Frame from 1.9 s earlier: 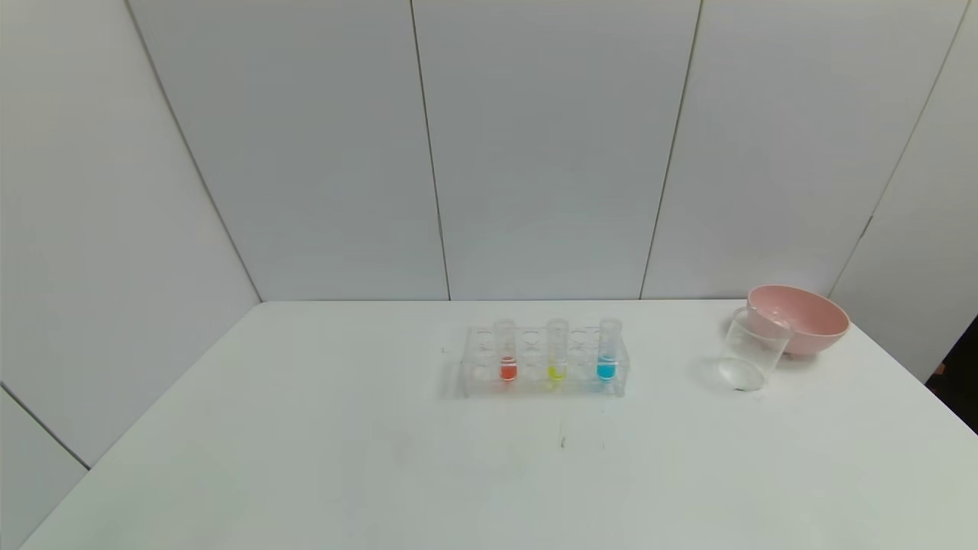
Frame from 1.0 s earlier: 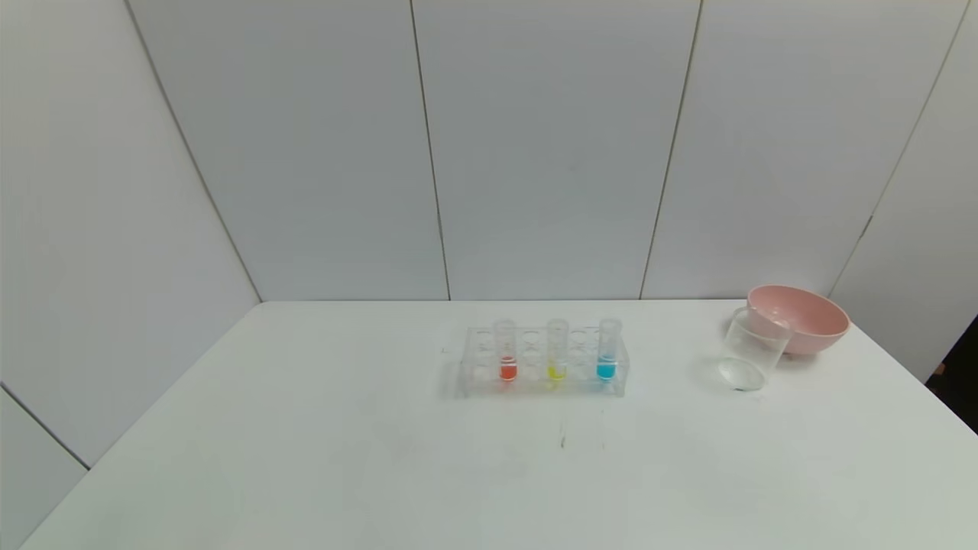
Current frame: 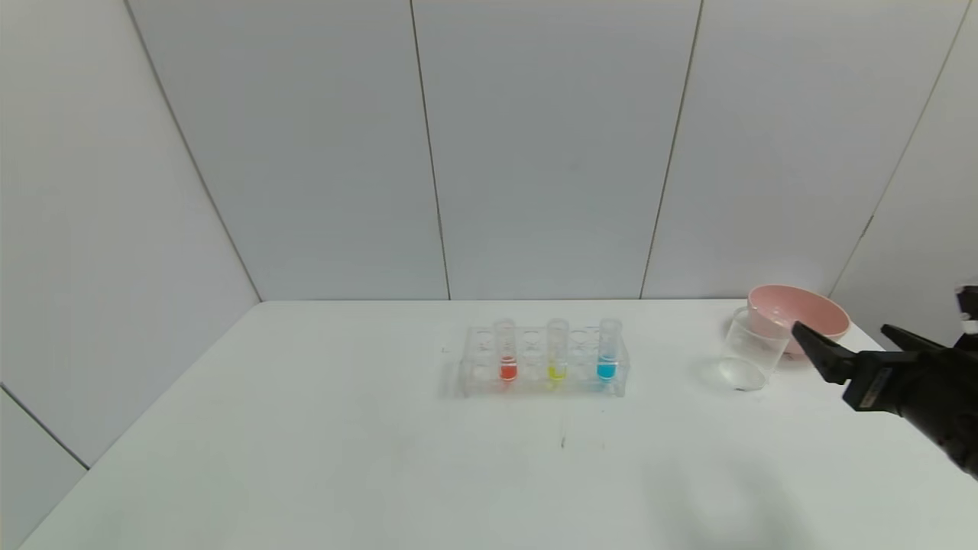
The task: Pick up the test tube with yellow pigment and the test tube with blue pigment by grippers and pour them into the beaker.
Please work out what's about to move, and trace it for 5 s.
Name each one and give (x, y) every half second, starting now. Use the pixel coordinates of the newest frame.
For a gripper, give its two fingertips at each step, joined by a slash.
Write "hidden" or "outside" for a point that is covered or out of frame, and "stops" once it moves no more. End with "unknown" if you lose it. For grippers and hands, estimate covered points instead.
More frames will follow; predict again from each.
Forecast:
robot's right gripper: (794, 332)/(878, 334) (659, 329)/(739, 329) (571, 347)/(652, 343) (544, 361)/(622, 355) (530, 350)/(603, 347) (530, 336)/(598, 335) (531, 337)/(596, 336) (536, 336)/(600, 335) (544, 334)/(593, 334) (558, 339)/(575, 339) (558, 339)/(576, 338)

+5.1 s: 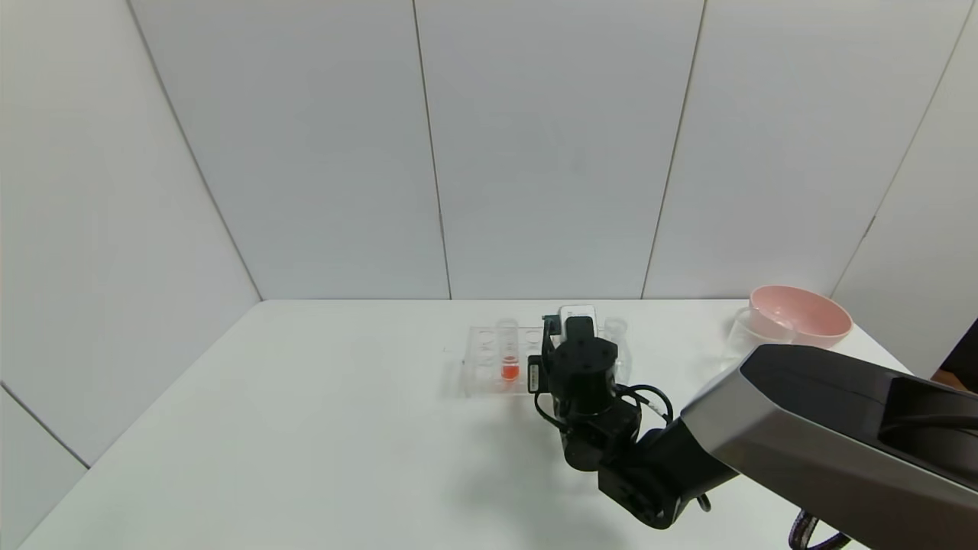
test tube with yellow pigment: hidden hidden hidden (571, 313) (630, 314) (736, 313) (778, 302) (821, 291) (837, 288) (831, 293) (825, 298)
robot's right gripper: (559, 336)/(576, 336) (561, 299)/(581, 298) (559, 286)/(579, 286) (554, 291)/(574, 288) (605, 306)/(623, 297) (733, 302)/(746, 293) (823, 284)/(833, 276) (833, 285)/(842, 276) (820, 281)/(826, 272) (815, 282)/(820, 271) (797, 297)/(801, 285)

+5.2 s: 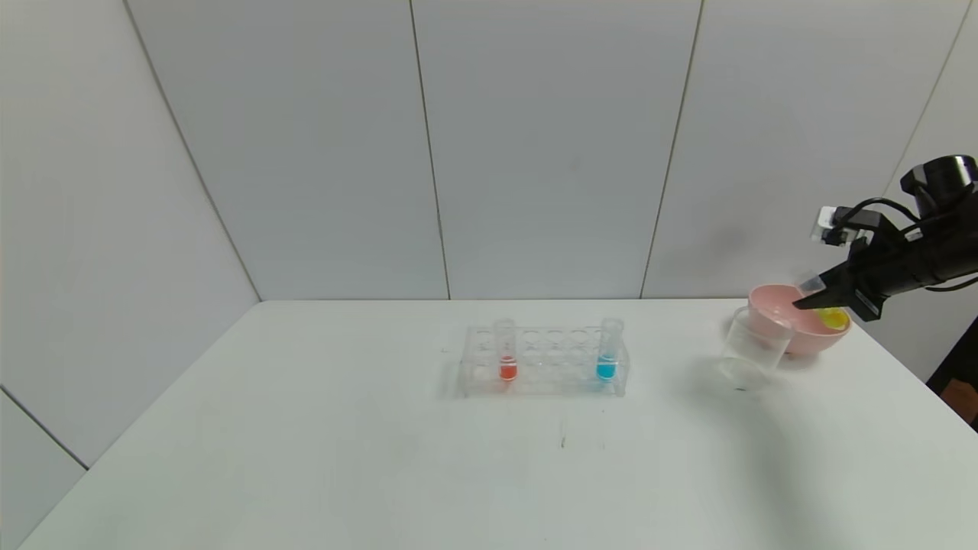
test tube with yellow pigment: (822, 299) (827, 305) (831, 310) (835, 314) (838, 314) (835, 314) (827, 315) (826, 313) (837, 308) (844, 303) (819, 293)
robot's right gripper: (796, 303)/(801, 290) (807, 313)/(810, 298) (811, 320)/(815, 305) (810, 330)/(813, 314) (819, 328)/(821, 311) (819, 328)/(820, 311) (817, 330)/(817, 312) (820, 328)/(819, 311) (831, 323)/(829, 304) (832, 320)/(829, 302) (806, 316)/(806, 298)

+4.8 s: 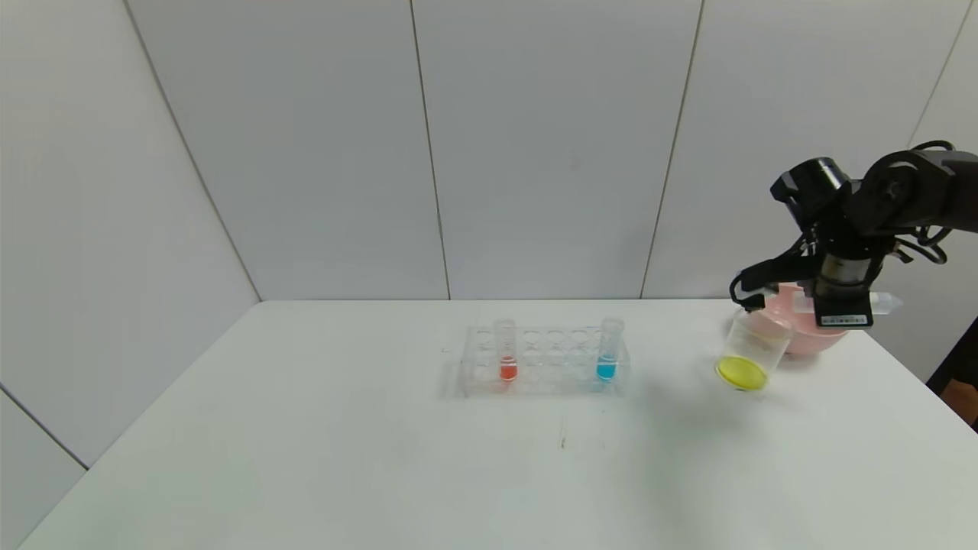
test tube with yellow pigment: (844, 302) (782, 280) (775, 247) (772, 213) (830, 232) (798, 259) (789, 279) (790, 316) (792, 319) (792, 319) hidden
robot's right gripper: (831, 319)/(828, 300) (755, 286)/(760, 271) (725, 193)/(737, 188) (754, 200)/(769, 198) (803, 226)/(819, 225) (787, 251)/(802, 251) (776, 264)/(790, 264) (762, 257)/(796, 257) (734, 236)/(777, 238) (688, 237)/(744, 239) (657, 280)/(721, 280)

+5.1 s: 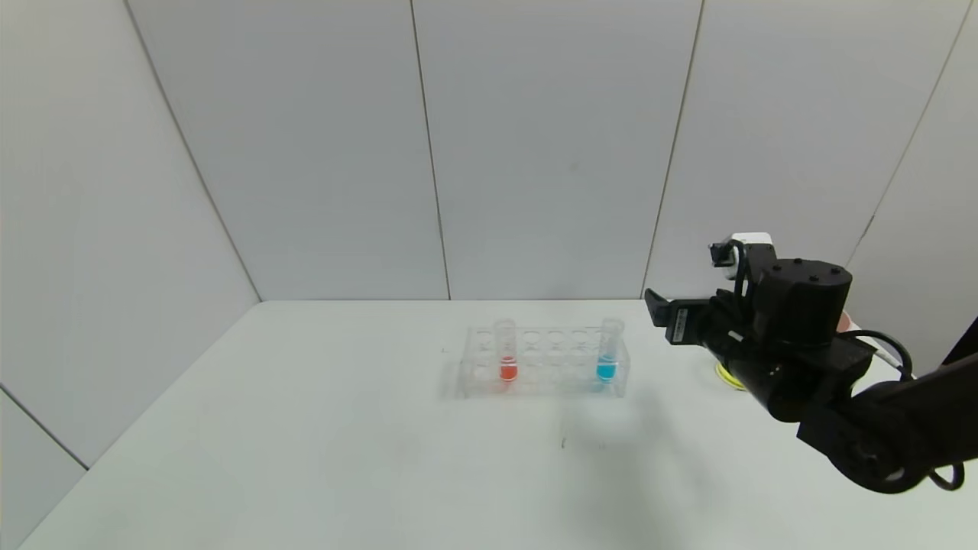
test tube with blue pigment: (608, 353) (608, 353) (608, 353) (608, 353) (608, 353) (608, 353) hidden hidden hidden hidden (627, 301)
robot's right gripper: (652, 293)/(720, 292) (622, 326)/(694, 323) (606, 347)/(678, 344) (596, 344)/(665, 342) (582, 332)/(647, 331) (575, 327)/(639, 327) (591, 329)/(622, 329) (599, 331)/(617, 331) (603, 309)/(621, 308) (602, 286)/(622, 285) (609, 278)/(628, 275)

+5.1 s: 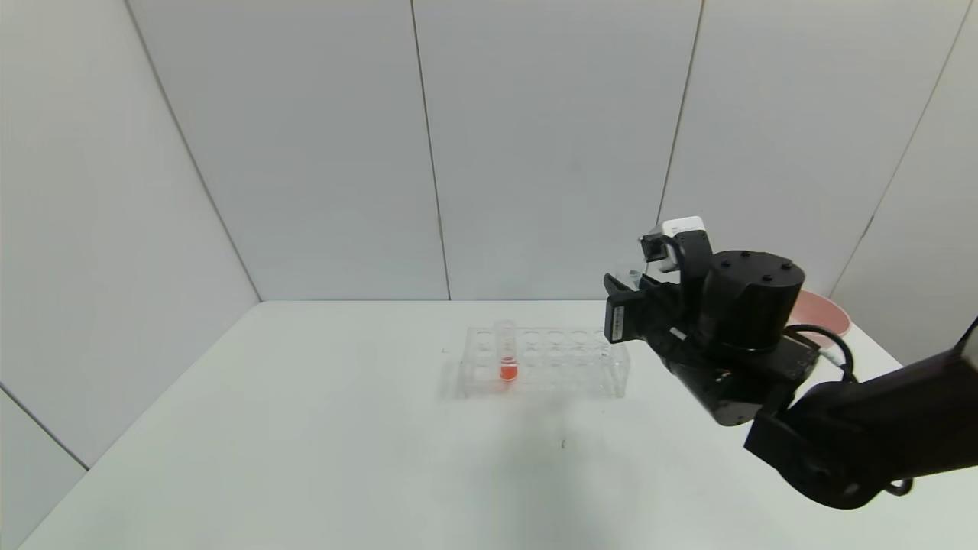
test tube with blue pigment: (627, 301) (710, 335) (833, 336) (884, 309) (879, 293) (857, 297) (844, 297) stops
robot's right gripper: (612, 278)/(632, 275) (691, 314)/(704, 307) (814, 318)/(823, 307) (866, 296)/(874, 284) (857, 282)/(863, 270) (833, 290)/(838, 278) (817, 290)/(822, 277) (806, 296)/(811, 282) (805, 303)/(809, 287) (809, 307)/(812, 291) (814, 307)/(815, 291)

